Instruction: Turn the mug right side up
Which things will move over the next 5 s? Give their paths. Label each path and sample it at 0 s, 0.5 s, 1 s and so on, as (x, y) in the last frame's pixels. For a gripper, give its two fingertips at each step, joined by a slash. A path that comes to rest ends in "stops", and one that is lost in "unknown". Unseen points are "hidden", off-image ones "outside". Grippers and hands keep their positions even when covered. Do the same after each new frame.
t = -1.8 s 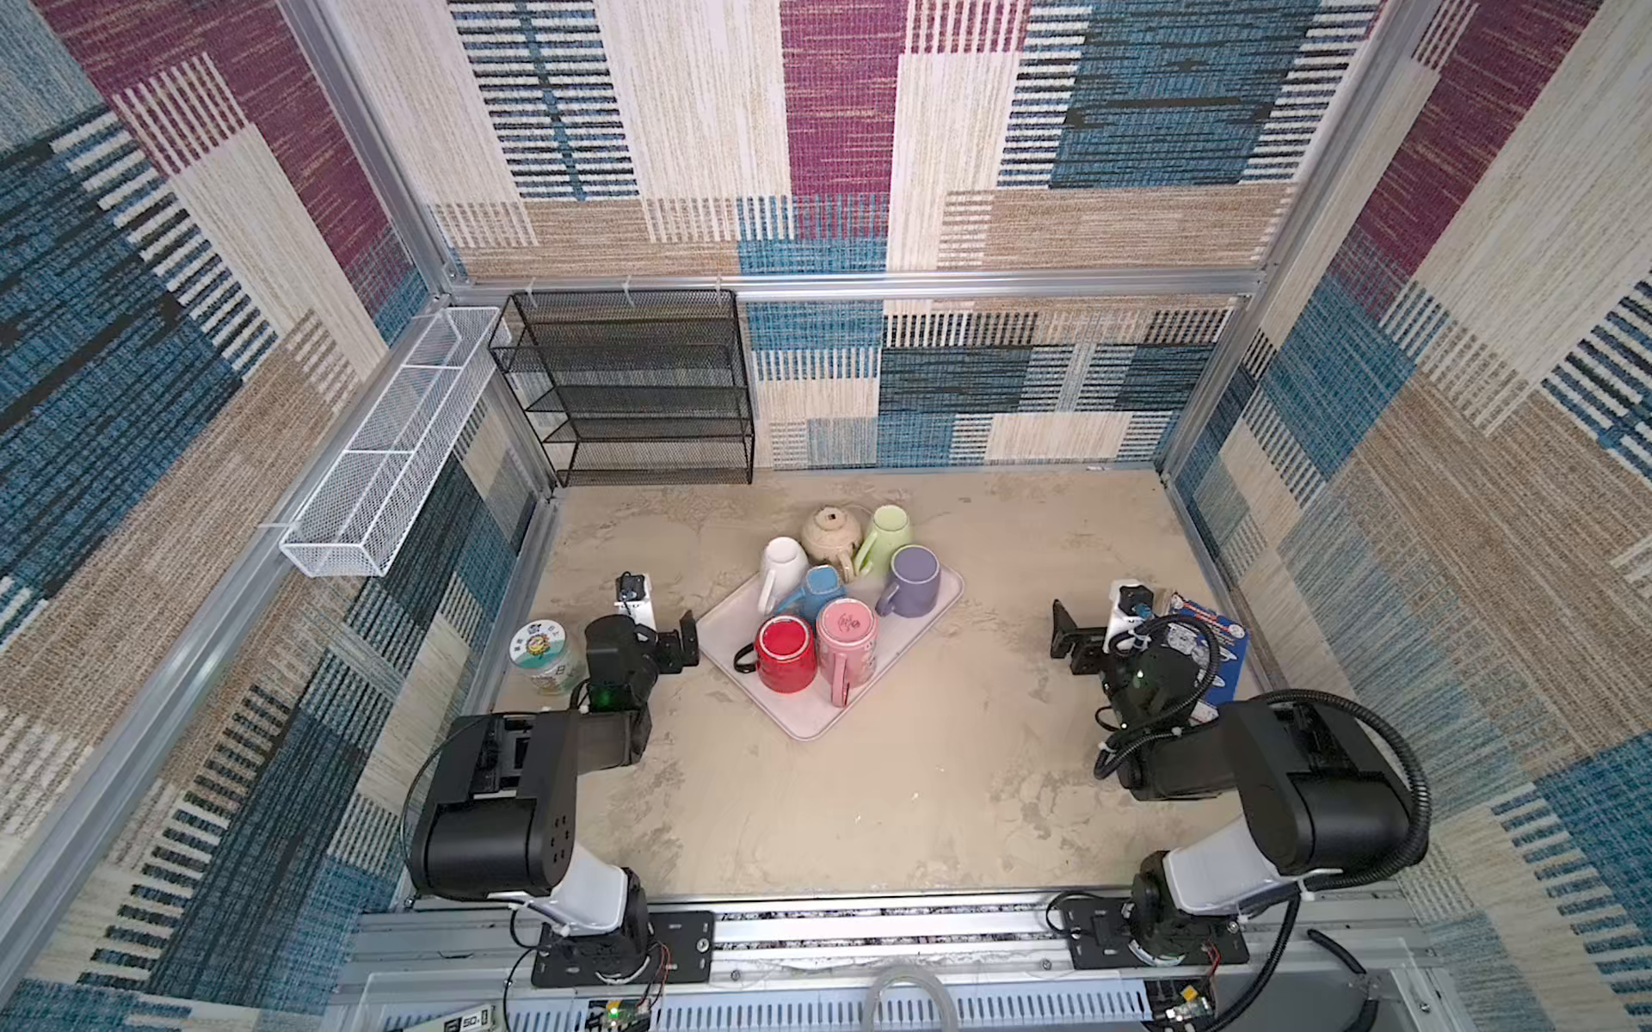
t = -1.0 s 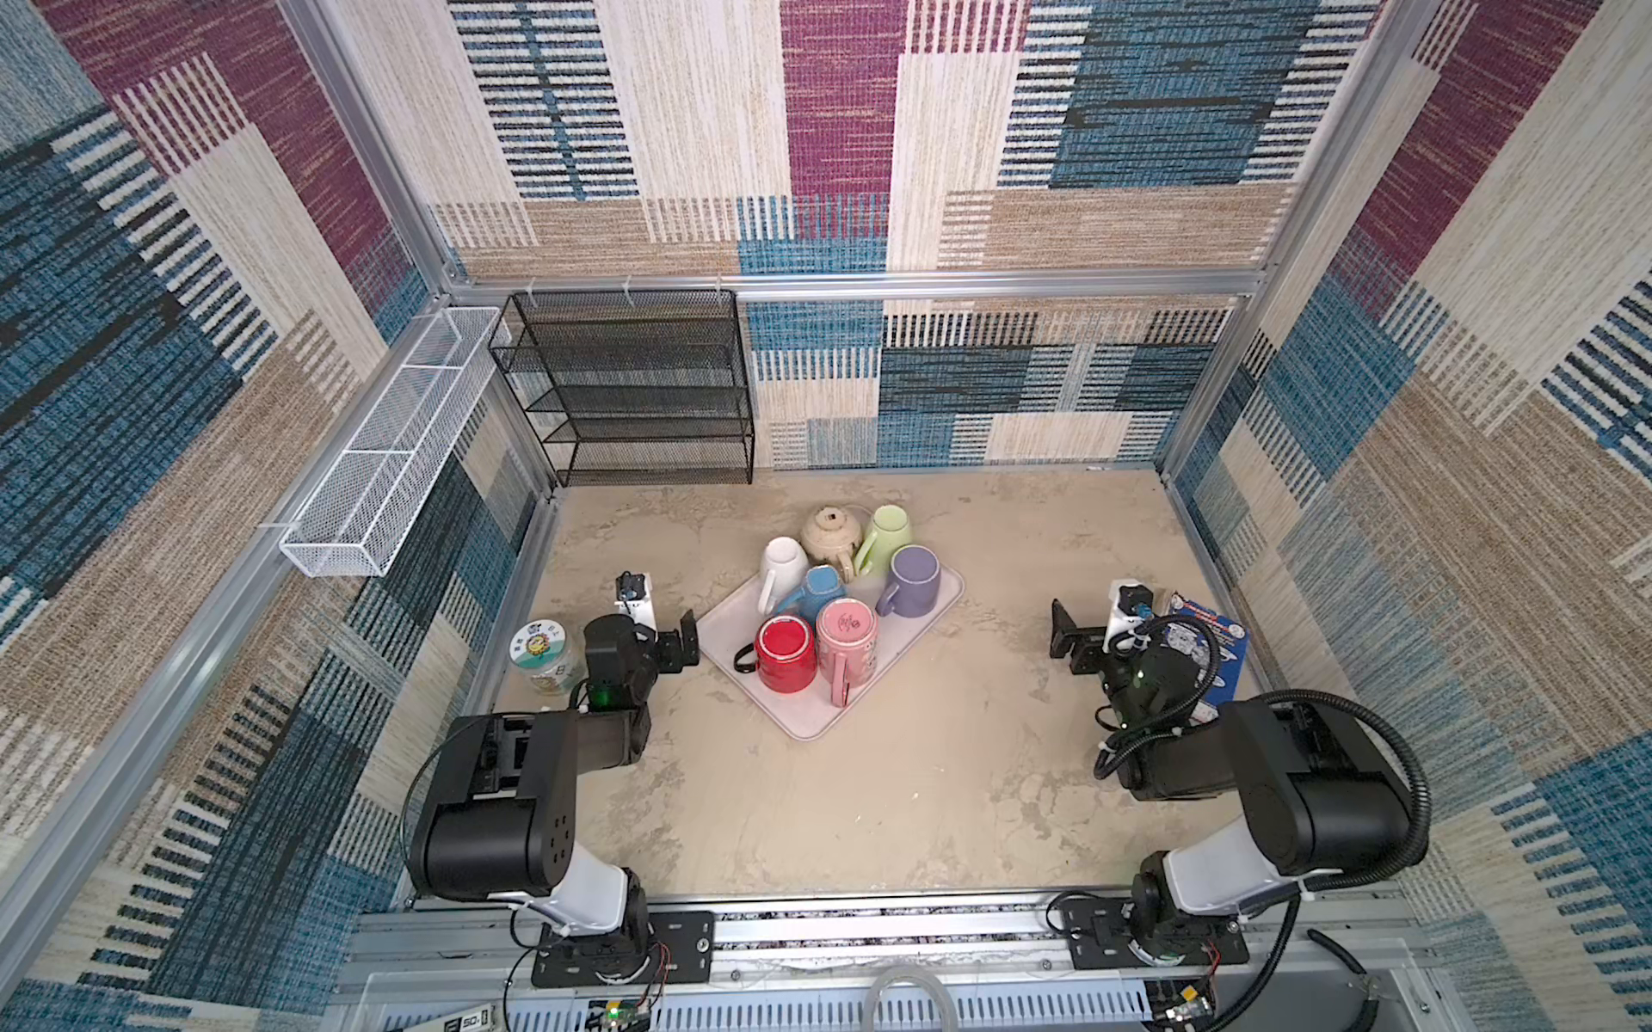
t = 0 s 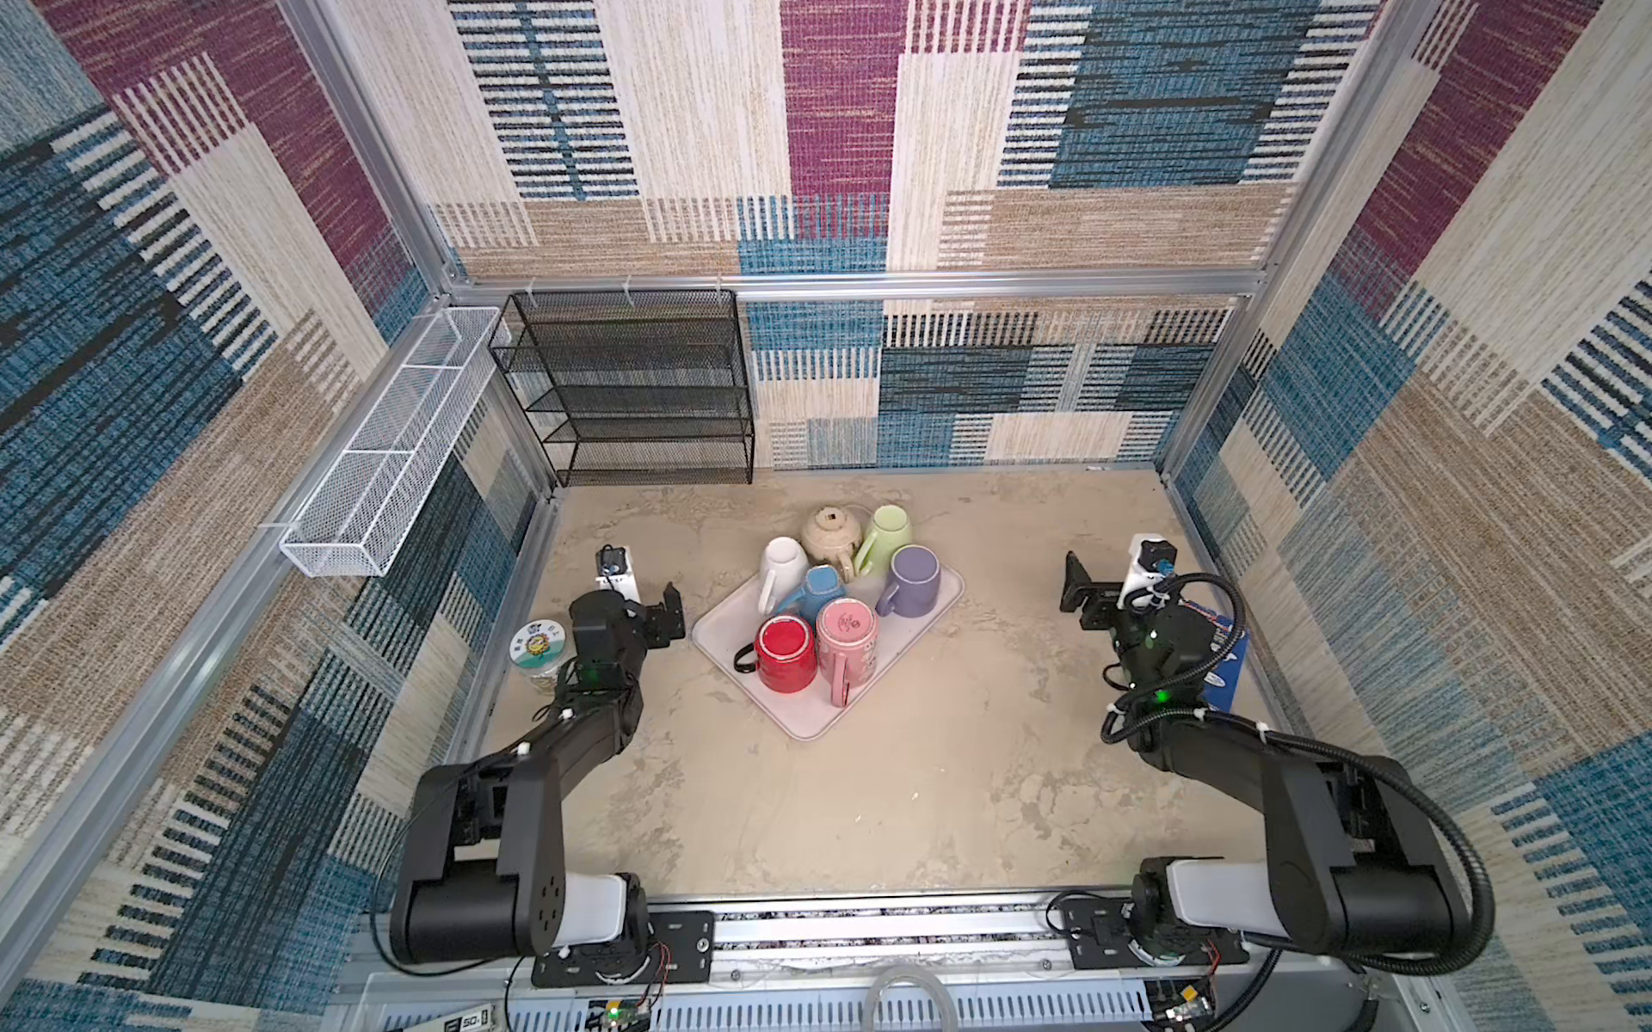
pink patterned mug: (847, 642) (847, 642) (847, 642) (847, 642) (847, 642) (834, 642) (827, 653) (834, 676) (847, 696) (857, 709) (857, 709)
pale pink tray: (826, 632) (826, 632) (826, 632) (826, 632) (826, 632) (820, 628) (831, 633) (858, 651) (879, 668) (891, 679) (891, 679)
red mug: (782, 653) (782, 653) (782, 653) (782, 653) (782, 653) (771, 647) (767, 647) (777, 655) (792, 669) (803, 681) (803, 681)
white mug: (782, 570) (782, 570) (782, 570) (782, 570) (782, 570) (780, 565) (793, 566) (824, 578) (850, 593) (865, 604) (865, 604)
blue mug: (818, 596) (818, 596) (818, 596) (818, 596) (818, 596) (811, 594) (819, 601) (841, 620) (862, 639) (875, 653) (875, 653)
beige teapot: (831, 537) (831, 537) (831, 537) (831, 537) (831, 537) (833, 535) (854, 543) (892, 568) (921, 593) (937, 609) (937, 609)
light green mug: (885, 537) (885, 537) (885, 537) (885, 537) (885, 537) (885, 540) (904, 559) (938, 595) (965, 625) (981, 642) (981, 642)
purple mug: (911, 580) (911, 580) (911, 580) (911, 580) (911, 580) (907, 588) (915, 611) (937, 651) (957, 684) (971, 704) (971, 704)
robot's left gripper: (605, 595)/(670, 588) (620, 586)/(670, 569) (651, 648)/(696, 624) (661, 657)/(700, 634) (659, 660)/(700, 636) (643, 674)/(692, 640) (666, 676)/(700, 653) (691, 705)/(725, 687) (698, 724)/(731, 709) (702, 718)/(735, 704) (715, 687)/(749, 674)
robot's right gripper: (1072, 555)/(1140, 556) (1035, 506)/(1074, 511) (970, 535)/(995, 541) (951, 559)/(972, 564) (941, 573)/(957, 575) (953, 582)/(955, 582) (966, 616)/(969, 617) (992, 671)/(995, 672) (1009, 713)/(1012, 714) (1025, 732)/(1030, 735) (1031, 700)/(1057, 713)

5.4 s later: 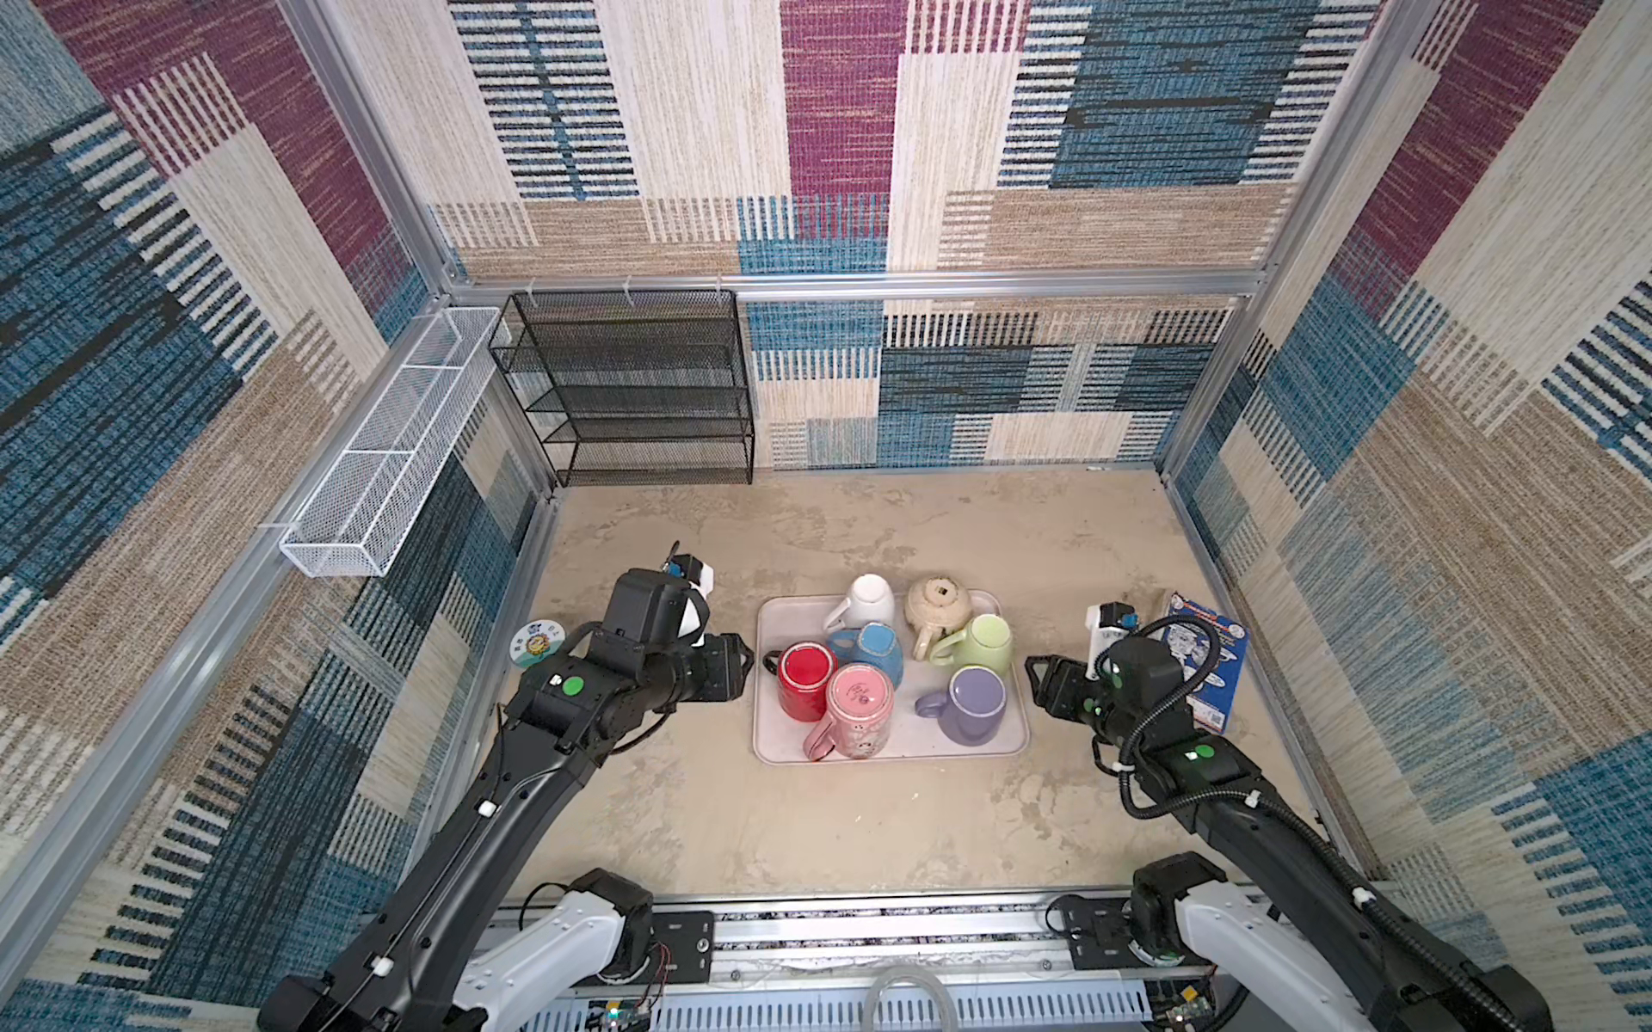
pink patterned mug: (857, 709) (857, 709) (858, 711) (862, 712) (869, 712) (877, 712) (883, 710) (882, 696) (870, 657) (856, 603) (863, 584)
robot's left gripper: (715, 660)/(753, 659) (769, 710)/(801, 727) (796, 721)/(819, 747) (817, 718)/(835, 742) (832, 722)/(845, 740) (839, 730)/(850, 743) (845, 730)/(853, 740) (850, 722)/(859, 731) (842, 696)/(852, 704) (846, 637)/(855, 643) (870, 627)/(875, 630)
robot's right gripper: (1028, 662)/(1063, 670) (1020, 628)/(1056, 624) (1008, 646)/(1039, 635) (1007, 654)/(1035, 641) (1005, 655)/(1032, 642) (1003, 655)/(1030, 642) (1004, 655)/(1031, 642) (1007, 652)/(1035, 640) (1007, 652)/(1033, 637) (981, 684)/(991, 654) (969, 664)/(974, 635)

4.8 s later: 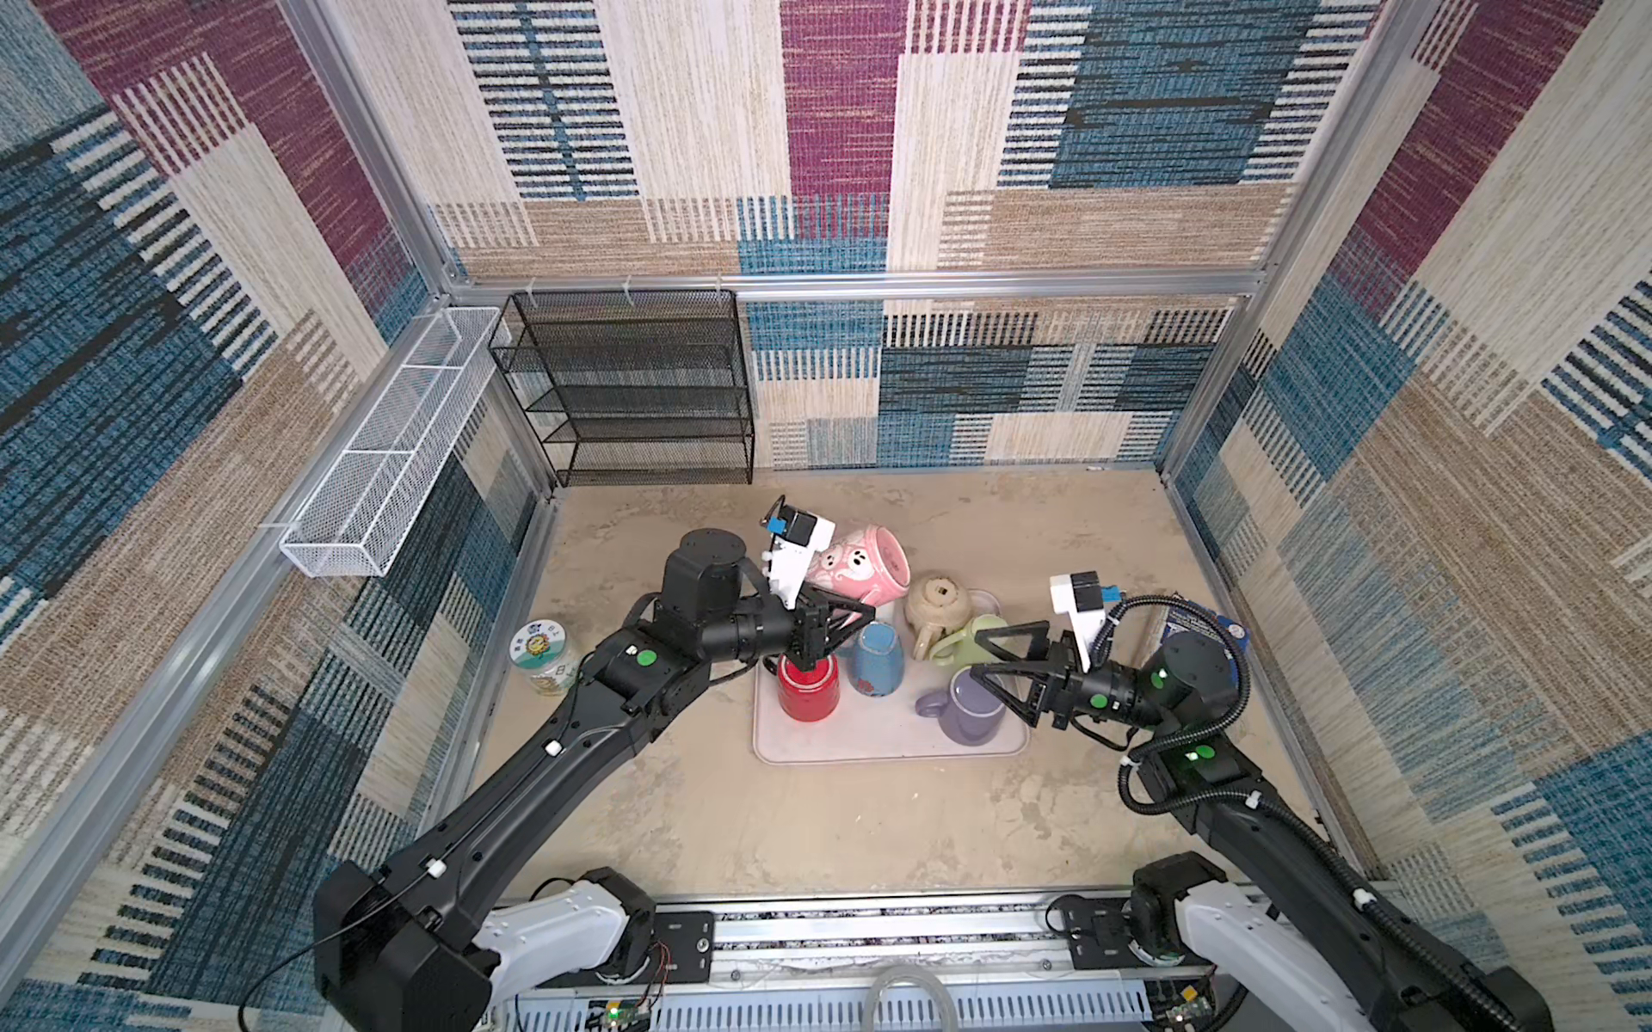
pink patterned mug: (860, 570) (867, 604) (869, 574) (871, 562) (876, 626) (886, 679) (896, 690) (883, 694) (864, 692) (856, 684) (852, 682)
robot's left gripper: (868, 609)/(875, 613) (870, 634)/(874, 637) (876, 603)/(881, 605) (876, 586)/(881, 587) (885, 661)/(889, 663) (894, 719)/(897, 720) (907, 728)/(910, 729) (891, 734)/(899, 739) (871, 722)/(891, 729) (851, 725)/(878, 732) (839, 718)/(873, 723)
robot's right gripper: (973, 669)/(976, 638) (966, 667)/(973, 642) (946, 682)/(955, 659) (923, 662)/(935, 635) (943, 622)/(964, 595) (938, 617)/(961, 593) (935, 618)/(959, 594) (929, 627)/(952, 601) (928, 631)/(951, 605) (927, 622)/(956, 607) (940, 615)/(972, 608)

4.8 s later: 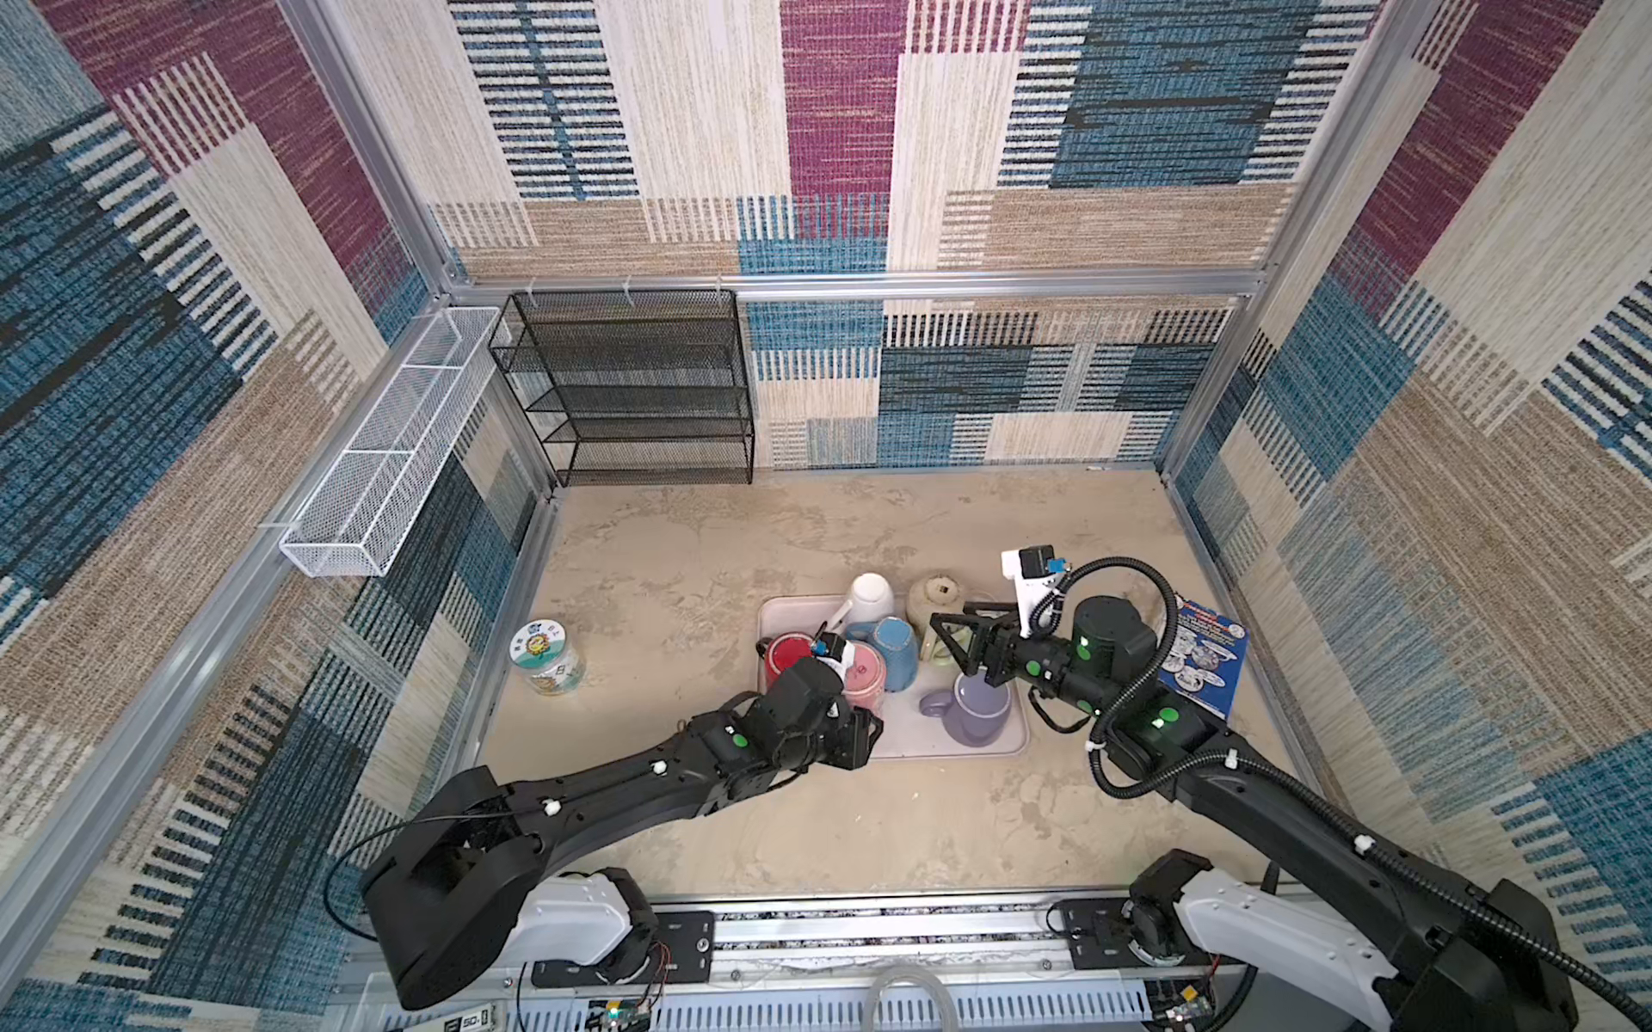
pink patterned mug: (852, 681) (852, 684) hidden hidden hidden hidden hidden hidden hidden (870, 683) (875, 648)
robot's left gripper: (847, 720)/(879, 726) (829, 718)/(862, 723) (826, 717)/(852, 722) (827, 716)/(844, 720) (830, 714)/(842, 717) (823, 711)/(846, 717) (817, 709)/(835, 715) (818, 707)/(830, 710) (829, 715)/(841, 720) (839, 720)/(851, 725) (844, 685)/(855, 689)
robot's right gripper: (932, 619)/(963, 608) (949, 616)/(981, 610) (952, 622)/(982, 616) (952, 624)/(981, 618) (953, 625)/(982, 619) (953, 624)/(982, 618) (952, 624)/(980, 618) (954, 627)/(982, 620) (952, 631)/(978, 621) (970, 610)/(998, 602) (965, 668)/(981, 653)

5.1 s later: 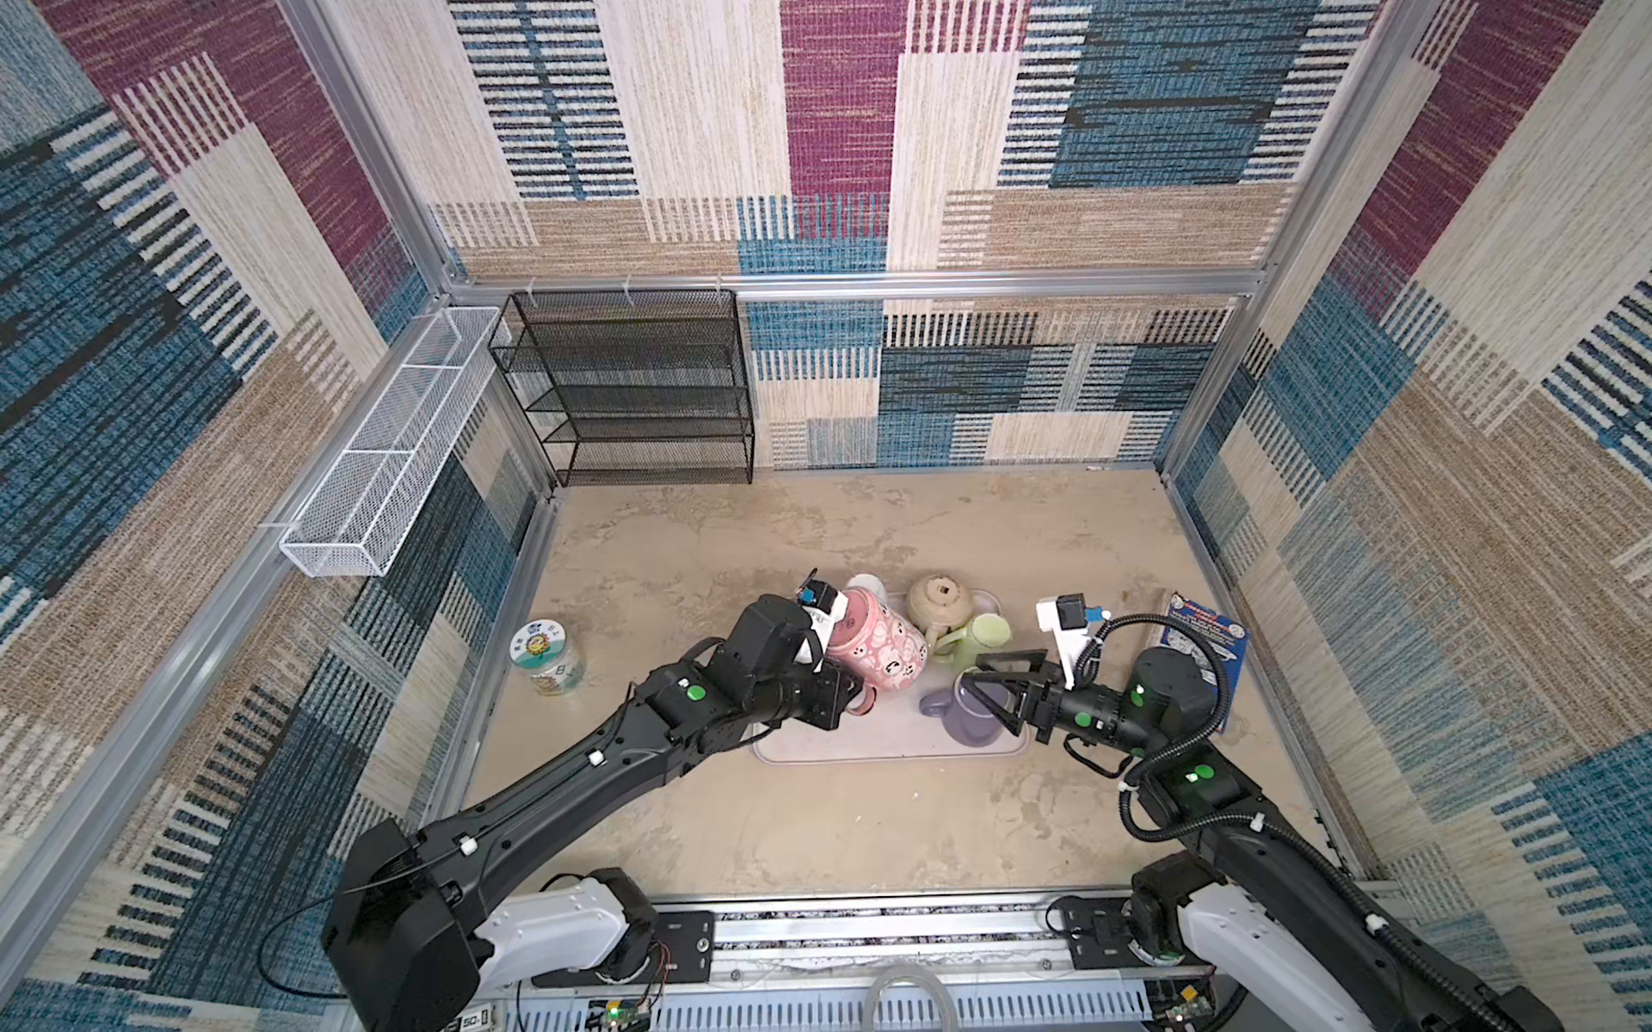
pink patterned mug: (875, 640) (870, 591) (891, 557) (909, 519) (912, 509) (914, 506) (910, 510) (904, 517) (898, 524) stops
robot's left gripper: (849, 680)/(860, 683) (856, 633)/(866, 635) (882, 592)/(890, 593) (902, 564)/(909, 566) (910, 558)/(916, 559) (914, 554)/(920, 555) (914, 552)/(919, 554) (913, 565)/(917, 566) (906, 574)/(913, 577) (893, 583)/(906, 588) (886, 592)/(901, 596)
robot's right gripper: (963, 679)/(976, 661) (958, 701)/(957, 679) (953, 664)/(946, 641) (938, 613)/(932, 592) (930, 581)/(924, 566) (921, 568)/(918, 558) stops

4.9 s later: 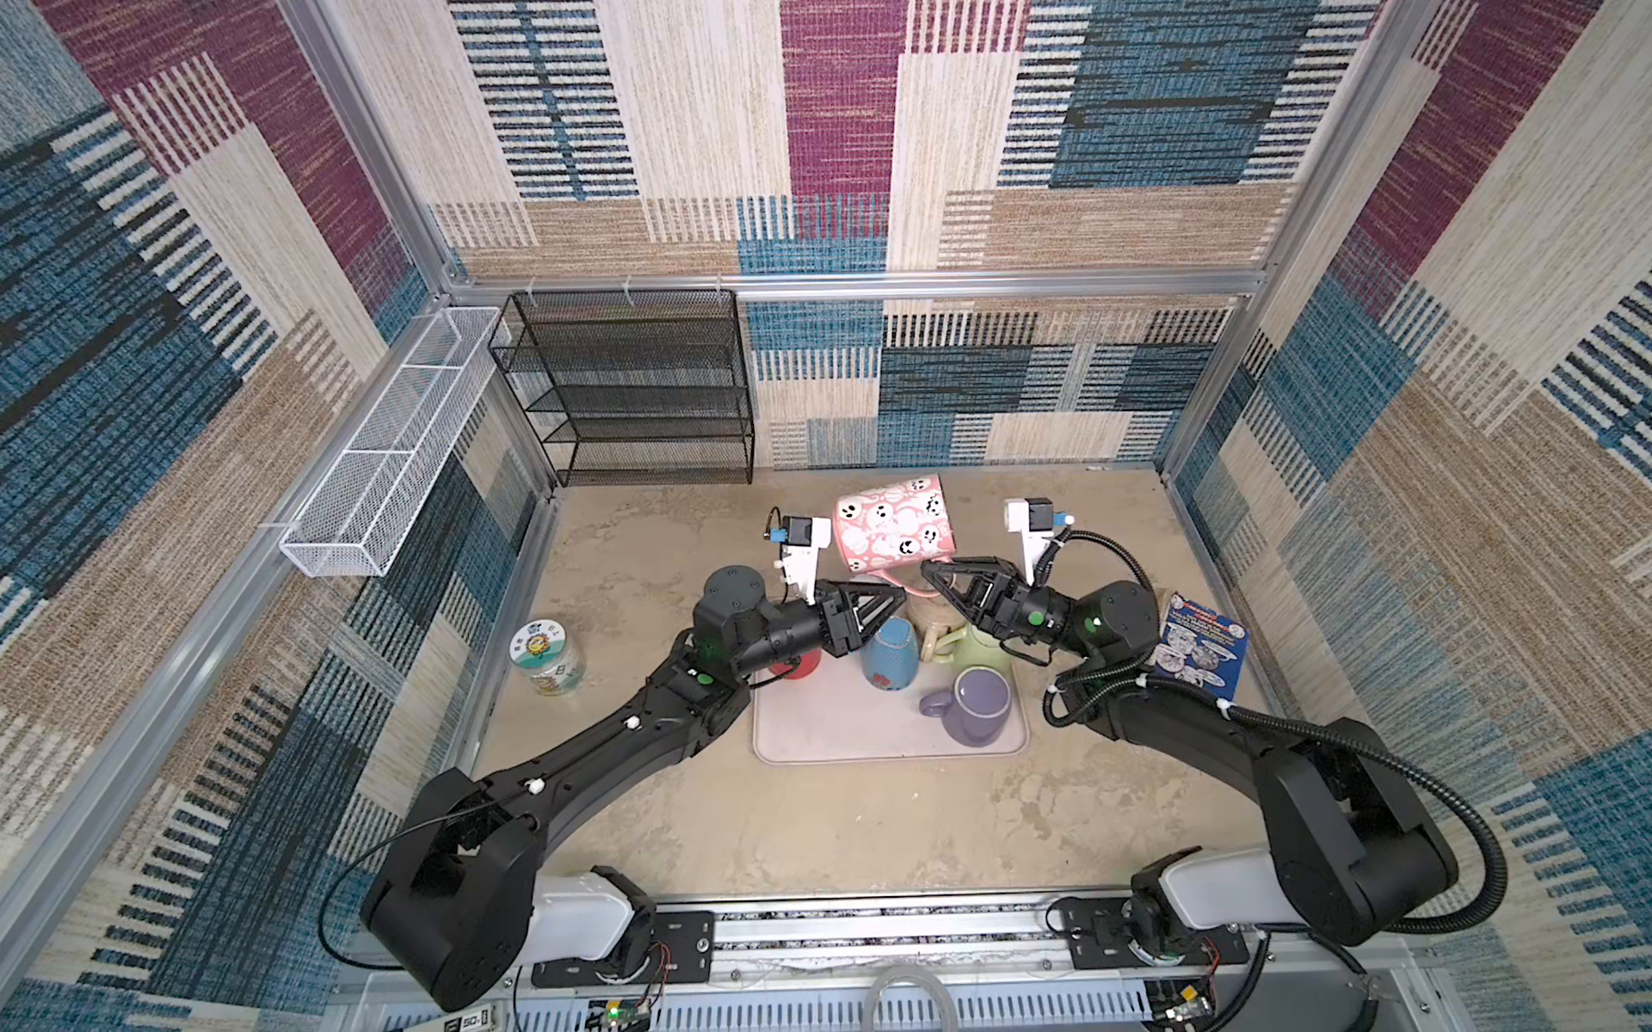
pink patterned mug: (893, 526) (893, 528) (901, 525) (922, 507) (958, 490) (1020, 506) (1042, 504) (1057, 513) stops
robot's left gripper: (887, 589)/(902, 593) (876, 594)/(893, 599) (841, 607)/(875, 616) (802, 623)/(858, 635) (761, 629)/(826, 638) (728, 633)/(799, 644) (727, 637)/(797, 651) (725, 642)/(794, 656) (725, 645)/(793, 657) (729, 645)/(795, 657) (775, 630)/(831, 652)
robot's right gripper: (925, 567)/(924, 563) (926, 569)/(926, 564) (931, 563)/(933, 558) (947, 544)/(952, 541) (978, 521)/(987, 520) (1027, 529)/(1038, 531) (1052, 522)/(1064, 524) (1060, 530)/(1072, 533) (1066, 538)/(1077, 540) (1062, 530)/(1092, 534) (1078, 530)/(1115, 539)

